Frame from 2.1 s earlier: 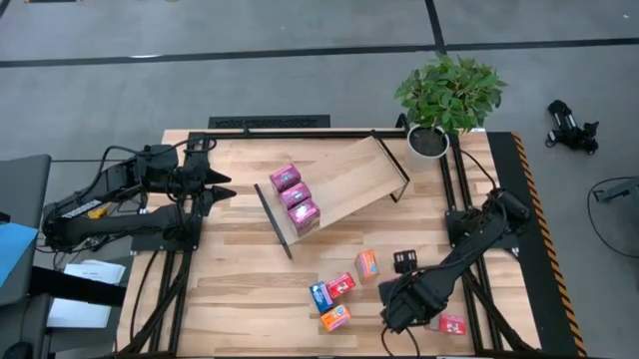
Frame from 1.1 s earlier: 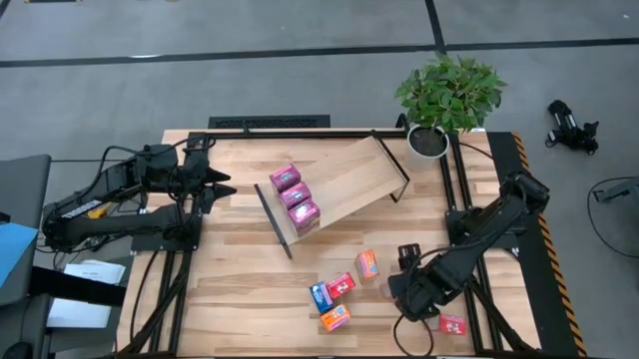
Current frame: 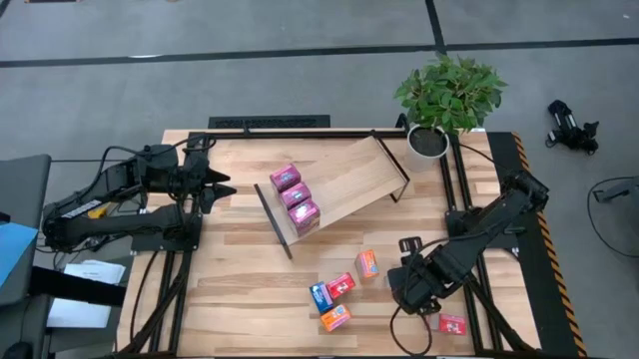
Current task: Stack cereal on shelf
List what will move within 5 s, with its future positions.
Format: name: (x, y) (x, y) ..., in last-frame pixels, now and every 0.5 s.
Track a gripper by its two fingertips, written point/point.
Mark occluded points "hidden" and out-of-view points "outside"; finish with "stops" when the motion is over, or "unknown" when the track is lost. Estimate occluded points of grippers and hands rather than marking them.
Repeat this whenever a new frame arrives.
red cereal box: (399, 281) (382, 238) (352, 186) (334, 166) (329, 170) stops
robot's left gripper: (230, 178)/(235, 189) (230, 178)/(235, 189) (229, 174)/(235, 187) (229, 172)/(235, 185) (229, 175)/(235, 186) (229, 173)/(235, 185) (228, 172)/(235, 184) (228, 170)/(235, 182) stops
robot's right gripper: (409, 282)/(406, 269) (391, 240)/(388, 228) (362, 189)/(358, 178) (343, 171)/(339, 161) (333, 180)/(327, 168) (335, 174)/(329, 163) (331, 175)/(324, 160) (324, 169)/(316, 153) (329, 158)/(324, 141) (354, 177)/(352, 170) (354, 183)/(354, 179)

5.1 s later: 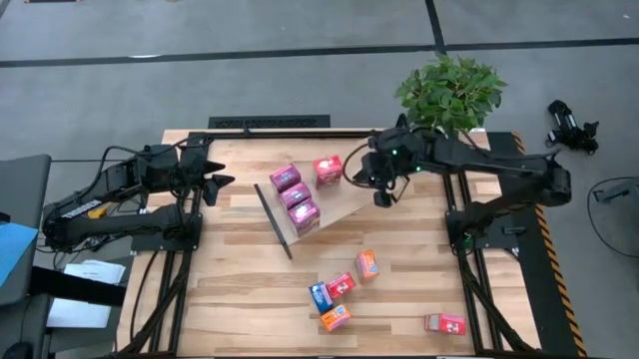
robot's right gripper: (352, 182)/(352, 178) (341, 180)/(341, 179) (339, 178)/(339, 175) (378, 224)/(376, 214) (373, 254)/(376, 237) (366, 263)/(377, 249) (363, 267)/(376, 255) (359, 273)/(372, 261) (362, 269)/(372, 256) (369, 274)/(382, 258) (366, 270)/(383, 253)

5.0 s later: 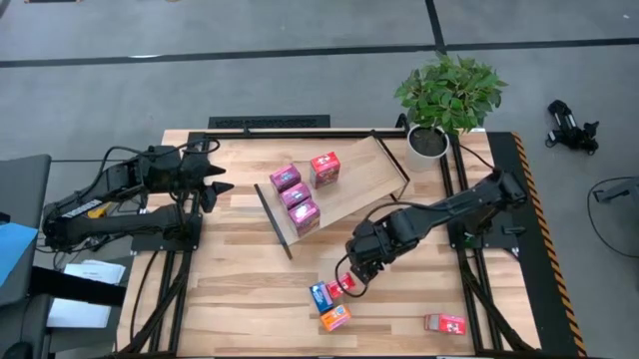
orange cereal box: hidden hidden hidden hidden hidden hidden (371, 223) (377, 173) (372, 169) (366, 166) (360, 163)
robot's right gripper: (366, 270)/(383, 253) (361, 265)/(380, 250) (359, 269)/(379, 256) (362, 271)/(378, 259) (365, 273)/(379, 261) (369, 264)/(375, 256) (373, 227)/(378, 217) (384, 179)/(386, 168) (374, 168)/(371, 158) (371, 170)/(367, 159) (371, 164)/(366, 147)

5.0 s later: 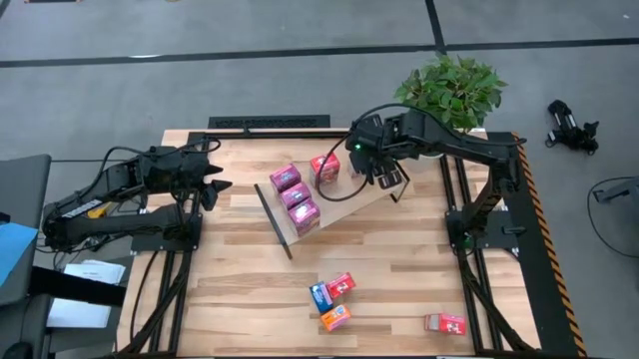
robot's right gripper: (371, 164)/(366, 147) (369, 152)/(365, 134) (367, 210)/(366, 191) (379, 288)/(378, 268) (352, 294)/(346, 275) (346, 295)/(338, 274) (344, 292)/(337, 270) (343, 293)/(336, 271) (343, 295)/(336, 273) (342, 295)/(335, 274) (343, 289)/(338, 275)

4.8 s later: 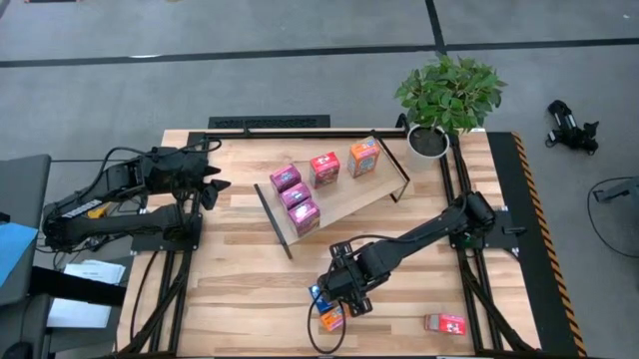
red cereal box: hidden hidden hidden (352, 195) (345, 192) (338, 189) (336, 185) (337, 186) (337, 186) (332, 182) (330, 184)
robot's right gripper: (343, 292)/(338, 275) (348, 280)/(344, 269) (360, 224)/(357, 212) (349, 194)/(346, 183) (343, 197)/(339, 185) (341, 196)/(336, 179) (341, 187)/(337, 170) (354, 187)/(354, 171) (360, 183)/(360, 181) (351, 177)/(351, 176) (347, 177)/(347, 176)

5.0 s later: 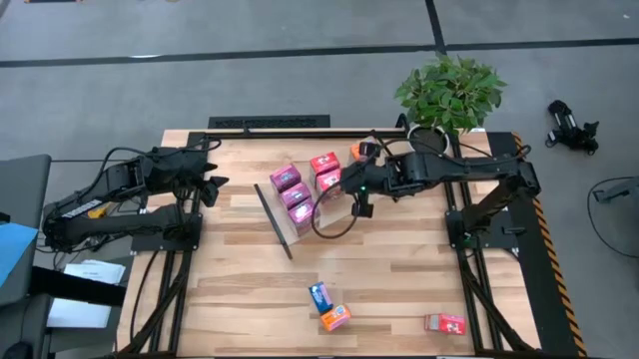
orange cereal box: (335, 317) (335, 317) (335, 317) (335, 317) (335, 317) (335, 315) (343, 301) (359, 246) (375, 190) (373, 185) (370, 180)
robot's right gripper: (347, 177)/(347, 176) (379, 215)/(380, 209) (380, 288)/(382, 265) (346, 319)/(339, 295) (347, 328)/(337, 300) (344, 319)/(338, 302) (353, 309)/(348, 295) (381, 243)/(379, 228) (384, 191)/(383, 178) (380, 176)/(378, 163) (381, 173)/(379, 159)

